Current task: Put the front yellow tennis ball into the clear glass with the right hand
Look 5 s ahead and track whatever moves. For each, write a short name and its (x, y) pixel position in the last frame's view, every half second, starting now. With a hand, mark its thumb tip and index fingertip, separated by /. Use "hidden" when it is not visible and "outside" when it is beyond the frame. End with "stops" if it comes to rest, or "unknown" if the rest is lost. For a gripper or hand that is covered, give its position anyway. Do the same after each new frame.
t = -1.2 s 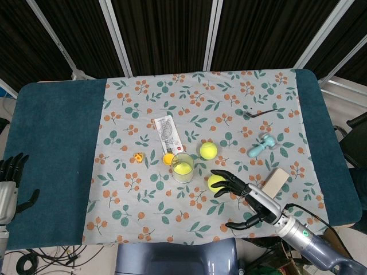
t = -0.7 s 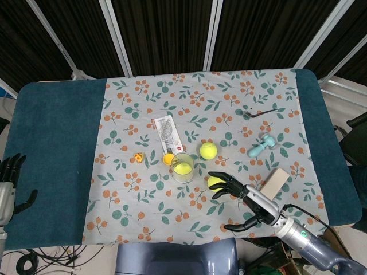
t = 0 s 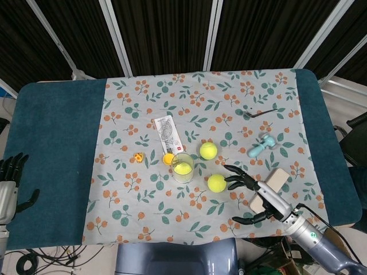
yellow tennis ball: (217, 183) (217, 183) (217, 183) (217, 183) (216, 183) (217, 174) (212, 159) (192, 156) (180, 160) (185, 164) (183, 166)
right robot hand: (232, 218)/(224, 166) (252, 207)/(251, 162) (245, 203)/(243, 164) (229, 200)/(224, 165) (220, 197)/(216, 167) (218, 185)/(216, 163) (212, 171)/(211, 146) (192, 168)/(190, 143) (182, 172)/(177, 145) (185, 178)/(179, 139) (221, 179)/(215, 138)

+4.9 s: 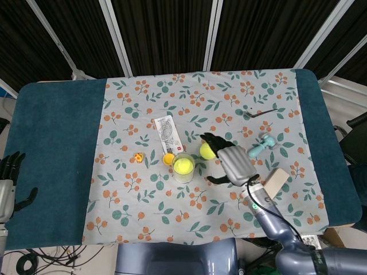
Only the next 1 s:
right robot hand: (207, 178)/(200, 136) (276, 186)/(275, 146) (300, 199)/(303, 160)

